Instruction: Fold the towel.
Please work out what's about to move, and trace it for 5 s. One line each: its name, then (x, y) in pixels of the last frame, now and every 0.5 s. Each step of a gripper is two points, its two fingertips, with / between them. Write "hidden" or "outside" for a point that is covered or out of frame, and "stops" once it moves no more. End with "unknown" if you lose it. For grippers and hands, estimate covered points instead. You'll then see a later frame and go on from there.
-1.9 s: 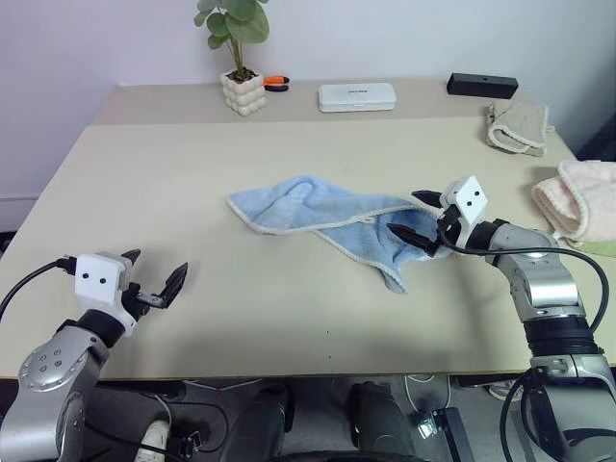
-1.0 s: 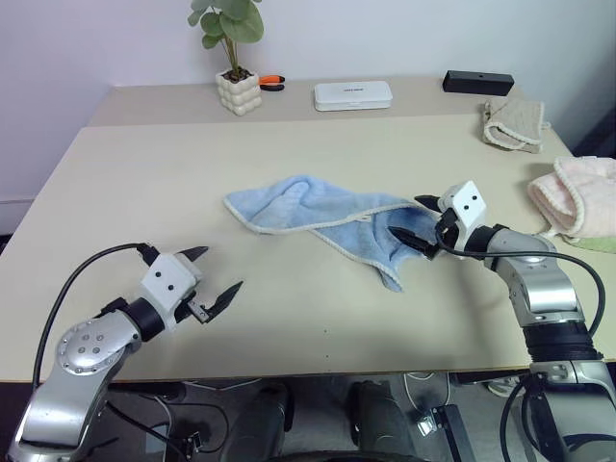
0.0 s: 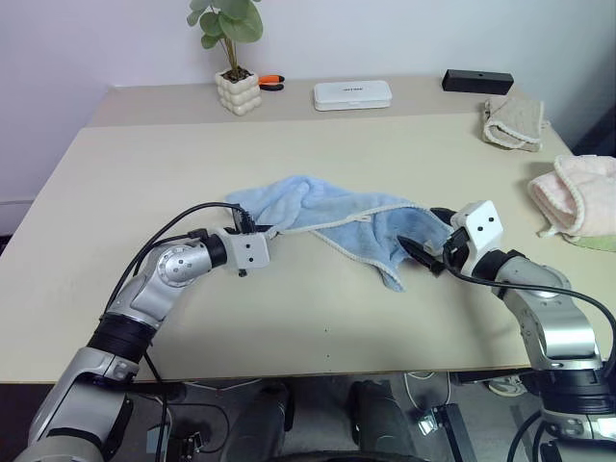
light blue towel: (344, 218) (336, 223) (332, 202) (320, 93) (308, 201) (306, 250) (304, 252) (301, 249) (299, 247) (297, 244) (297, 242)
left gripper: (272, 226)/(274, 231) (249, 224)/(252, 228) (236, 194)/(239, 198) (186, 40)/(188, 44) (182, 203)/(183, 206) (185, 277)/(187, 280) (179, 258)/(187, 260) (163, 240)/(182, 241) (148, 223)/(176, 223) (147, 219)/(177, 227) (150, 208)/(181, 216)
right gripper: (429, 209)/(397, 236) (447, 198)/(420, 218) (434, 192)/(431, 197) (477, 47)/(475, 55) (449, 193)/(447, 201) (444, 249)/(443, 256) (435, 225)/(429, 236) (432, 206)/(419, 227) (429, 188)/(409, 218) (431, 189)/(407, 220) (437, 194)/(410, 223)

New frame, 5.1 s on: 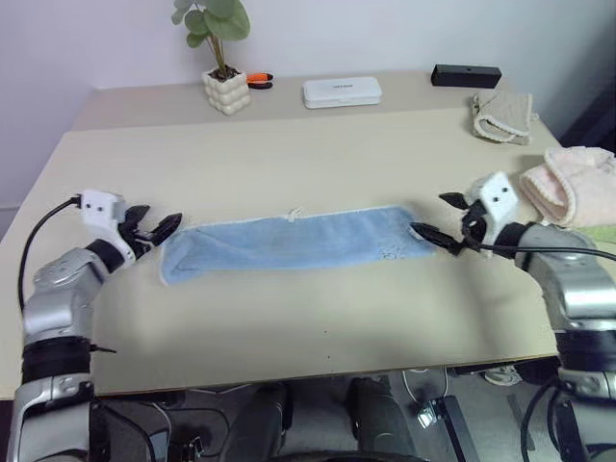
light blue towel: (296, 242) (304, 241) (299, 241) (318, 244) (336, 247) (341, 250) (340, 250) (339, 251) (339, 250) (317, 247) (293, 244)
left gripper: (150, 206)/(182, 214) (196, 244)/(222, 271) (263, 265)/(284, 298) (264, 262)/(285, 295) (264, 260)/(286, 291) (266, 264)/(290, 290) (264, 276)/(290, 289) (262, 289)/(290, 289) (264, 269)/(272, 268) (227, 239)/(231, 239) (230, 228)/(234, 229)
right gripper: (438, 195)/(410, 223) (396, 260)/(393, 262) (410, 234)/(407, 238) (404, 239)/(401, 242) (397, 243)/(394, 247) (380, 252)/(375, 258) (381, 237)/(370, 250) (381, 222)/(364, 243) (381, 203)/(355, 237) (382, 203)/(356, 236) (391, 207)/(363, 239)

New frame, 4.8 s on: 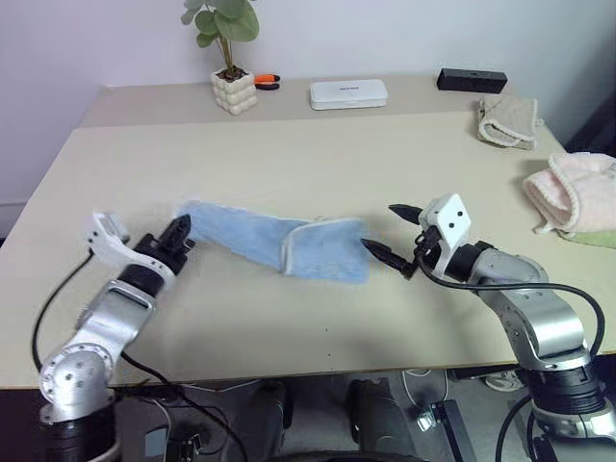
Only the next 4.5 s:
light blue towel: (284, 243) (307, 247) (318, 250) (319, 250) (316, 250) (315, 250) (310, 251) (341, 243) (423, 228) (488, 215)
left gripper: (186, 216)/(190, 216) (296, 246)/(300, 248) (325, 229)/(342, 239) (304, 214)/(321, 225) (289, 239)/(301, 248) (265, 254)/(277, 266) (263, 262)/(275, 276) (275, 265)/(287, 279) (295, 262)/(306, 277) (308, 257)/(318, 273)
right gripper: (388, 206)/(361, 239) (395, 208)/(366, 239) (406, 207)/(376, 236) (369, 210)/(357, 224) (346, 234)/(338, 238) (370, 241)/(349, 247) (350, 248)/(338, 251) (367, 241)/(365, 244) (453, 227)/(454, 234) (536, 209)/(535, 217)

